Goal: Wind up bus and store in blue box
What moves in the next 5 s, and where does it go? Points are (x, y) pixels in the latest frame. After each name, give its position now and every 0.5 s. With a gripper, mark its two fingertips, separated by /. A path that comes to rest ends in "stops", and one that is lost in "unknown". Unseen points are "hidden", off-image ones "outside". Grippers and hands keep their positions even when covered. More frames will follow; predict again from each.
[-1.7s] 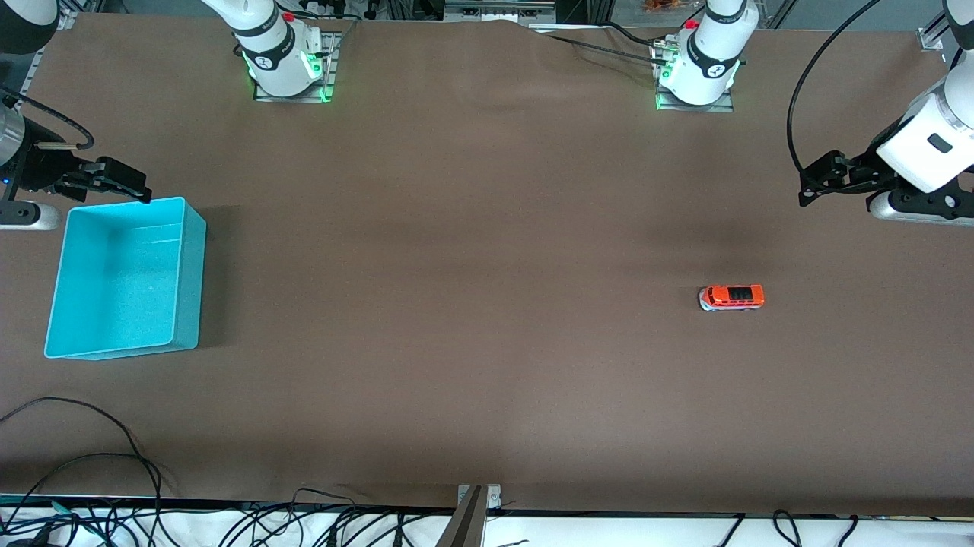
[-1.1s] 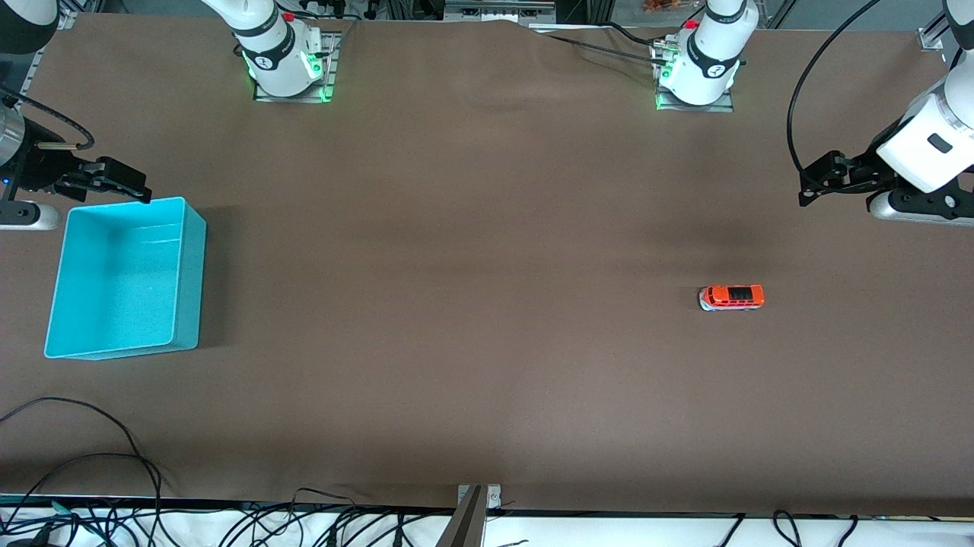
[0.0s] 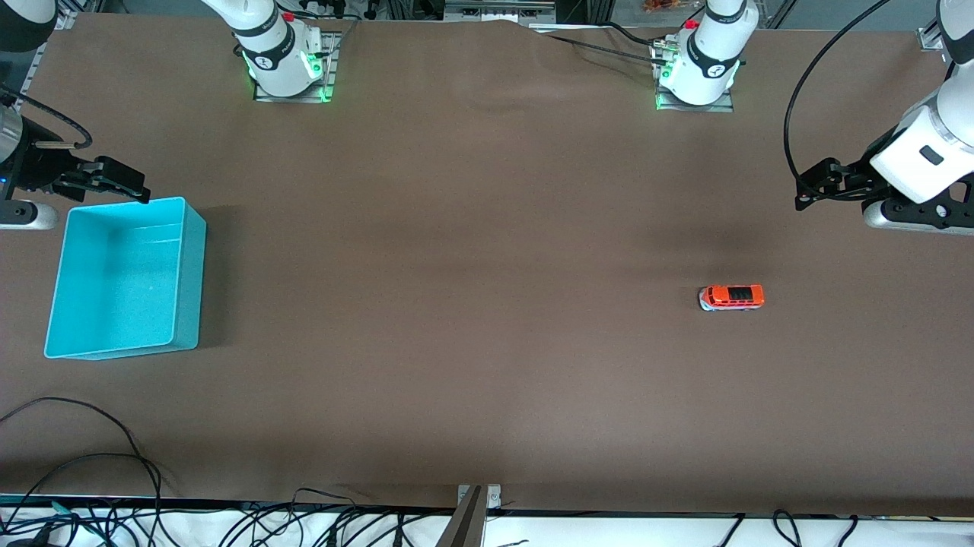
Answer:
robot's left gripper: (800, 203)/(861, 209) (798, 202)/(859, 210) (794, 198)/(851, 224) (789, 211)/(831, 251) (783, 252)/(810, 296) (756, 268)/(773, 310) (742, 268)/(750, 308) (732, 270)/(737, 310) (730, 277)/(734, 308) (730, 283)/(732, 305) (736, 283)/(739, 305)

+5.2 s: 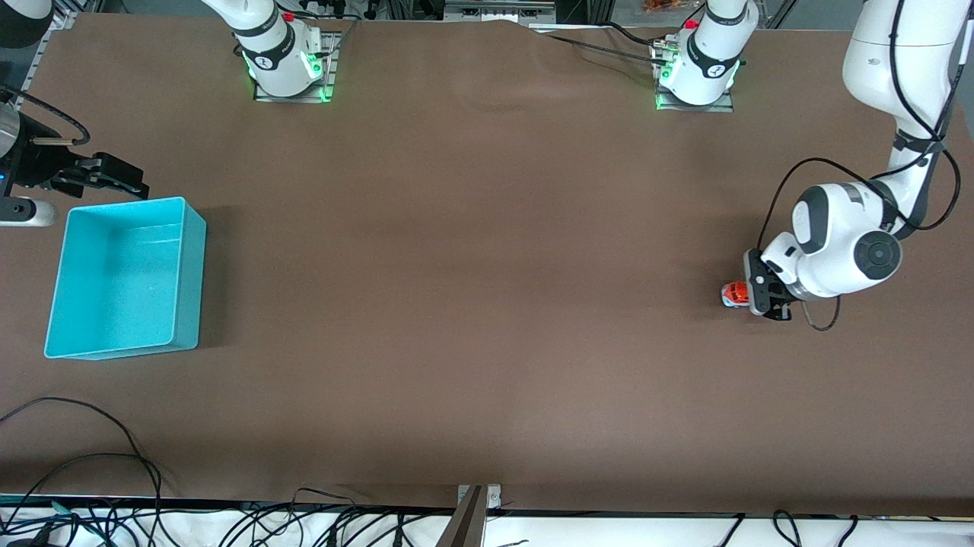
orange toy bus: (753, 295) (793, 293) (795, 293) (746, 292) (663, 291) (566, 290) (409, 288) (252, 286) (239, 286) stops
robot's left gripper: (752, 283)/(755, 305) (794, 283)/(796, 304) (803, 282)/(806, 304) (812, 277)/(816, 317) (843, 267)/(861, 313) (821, 258)/(858, 295) (820, 271)/(872, 286) (829, 267)/(885, 280) (826, 264)/(882, 279) (825, 251)/(885, 265) (821, 216)/(883, 230)

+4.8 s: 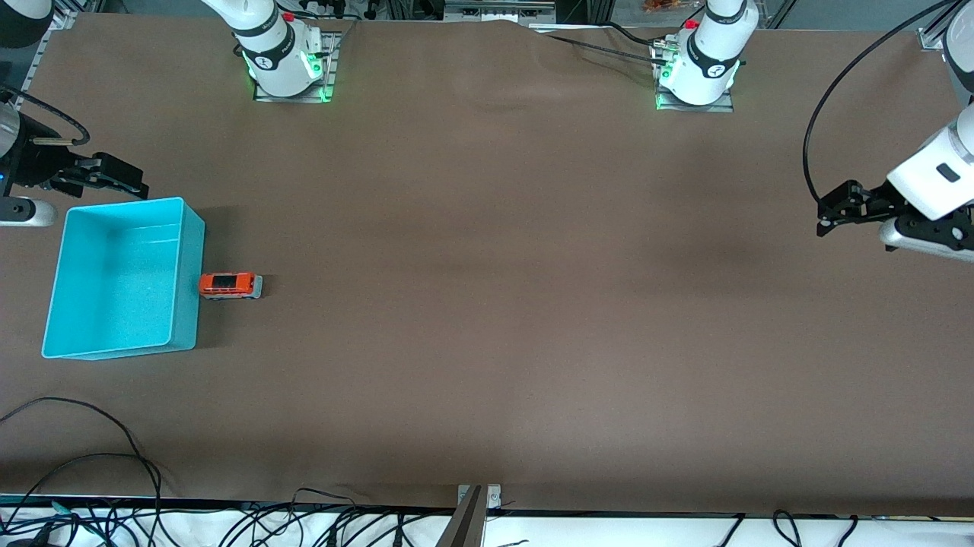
robot's left gripper: (821, 231)/(884, 245) (815, 209)/(876, 223) stops
robot's right gripper: (84, 192)/(143, 193) (86, 191)/(145, 192) (76, 185)/(137, 186) (76, 184)/(136, 185) (87, 188)/(146, 189) (105, 200)/(161, 201) (100, 194)/(157, 194) stops

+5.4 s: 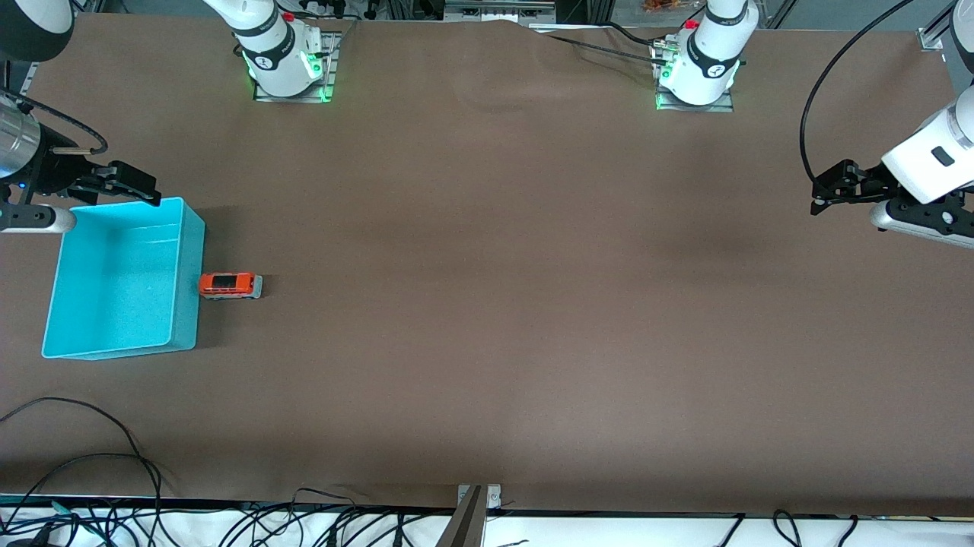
robot's right gripper: (98, 199)/(155, 200) (106, 217)/(161, 218) (115, 230)/(169, 231) (126, 242)/(178, 244) (139, 252)/(190, 254) (166, 263)/(213, 264) (183, 264)/(226, 267) (191, 260)/(225, 279) (209, 258)/(233, 284) (213, 260)/(234, 289) (217, 264)/(236, 293)

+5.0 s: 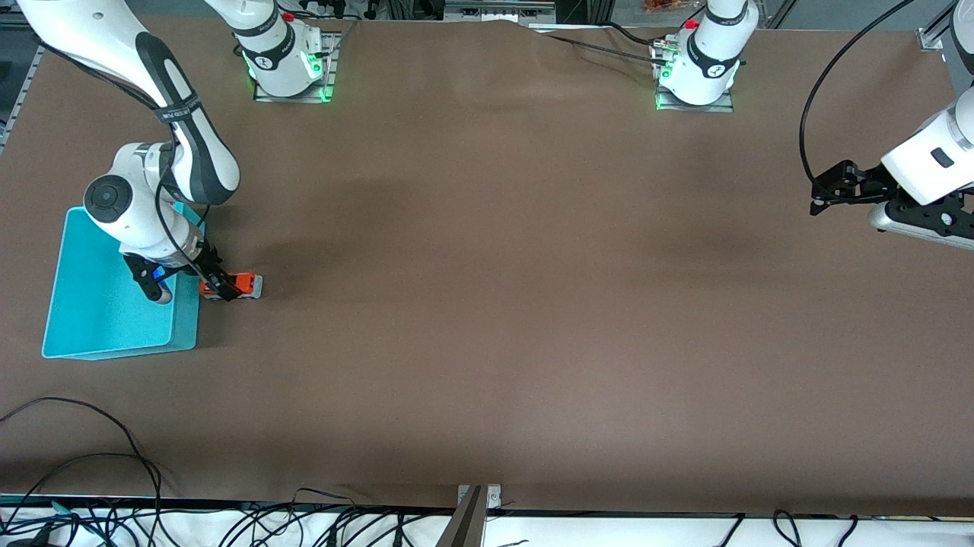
orange toy bus: (231, 286) (231, 286) (231, 290) (231, 291) (214, 275) (195, 254) (169, 240) (139, 236) (110, 236) (95, 249) (101, 260)
robot's right gripper: (217, 264)/(236, 293) (221, 271)/(239, 300) (227, 280)/(240, 299) (231, 283)/(244, 299) (207, 267)/(224, 281) (191, 248)/(213, 258) (159, 231)/(184, 239) (128, 223)/(155, 228) (97, 225)/(125, 228) (83, 244)/(110, 245) (95, 255)/(120, 255)

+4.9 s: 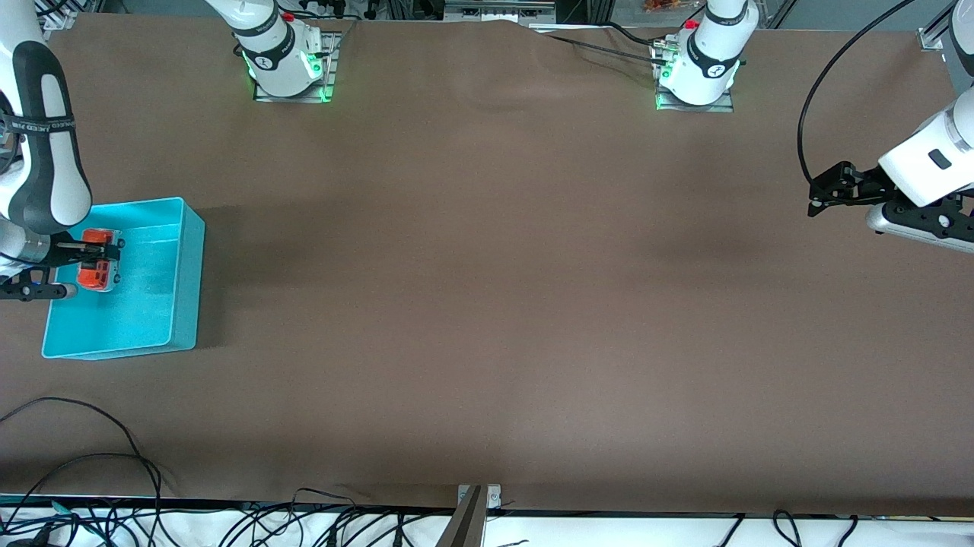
robot's right gripper: (91, 255)/(117, 255) (104, 253)/(129, 253) (106, 256)/(130, 256) (97, 257)/(140, 260) (81, 253)/(126, 256) (42, 220)/(92, 226) (13, 190)/(64, 198) (14, 184)/(68, 190) (26, 168)/(79, 174) (78, 170)/(132, 175) (121, 168)/(175, 175)

